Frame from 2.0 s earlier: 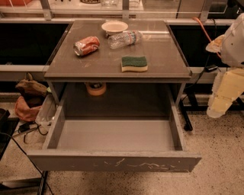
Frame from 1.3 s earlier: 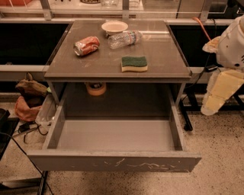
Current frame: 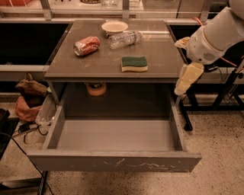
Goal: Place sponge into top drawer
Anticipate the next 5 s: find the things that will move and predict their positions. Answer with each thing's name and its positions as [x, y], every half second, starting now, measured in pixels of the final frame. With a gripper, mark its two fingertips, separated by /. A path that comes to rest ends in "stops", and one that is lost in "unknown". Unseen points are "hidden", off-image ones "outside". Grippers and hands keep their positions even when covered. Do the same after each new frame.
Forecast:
robot gripper: [178, 93]/[175, 45] [168, 86]/[165, 40] [157, 77]/[154, 32] [152, 73]/[145, 32] [148, 73]/[140, 34] [146, 74]/[137, 37] [146, 75]/[135, 41] [146, 76]/[135, 46] [145, 76]/[135, 54] [144, 74]/[137, 57] [143, 70]/[138, 53]

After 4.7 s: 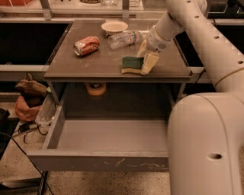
green and yellow sponge: [135, 65] [134, 59] [135, 62] [137, 71] [138, 80] [134, 87] [126, 104] [116, 123] [111, 131] [108, 136] [111, 138]
robot gripper: [143, 73]/[138, 57] [142, 68]/[138, 51] [144, 72]/[139, 54] [146, 81]/[141, 63] [148, 90]/[144, 71] [144, 98]/[139, 78] [137, 117]/[132, 95] [127, 133]/[120, 114] [120, 140]/[115, 122] [116, 144]/[112, 127] [119, 146]/[115, 129]

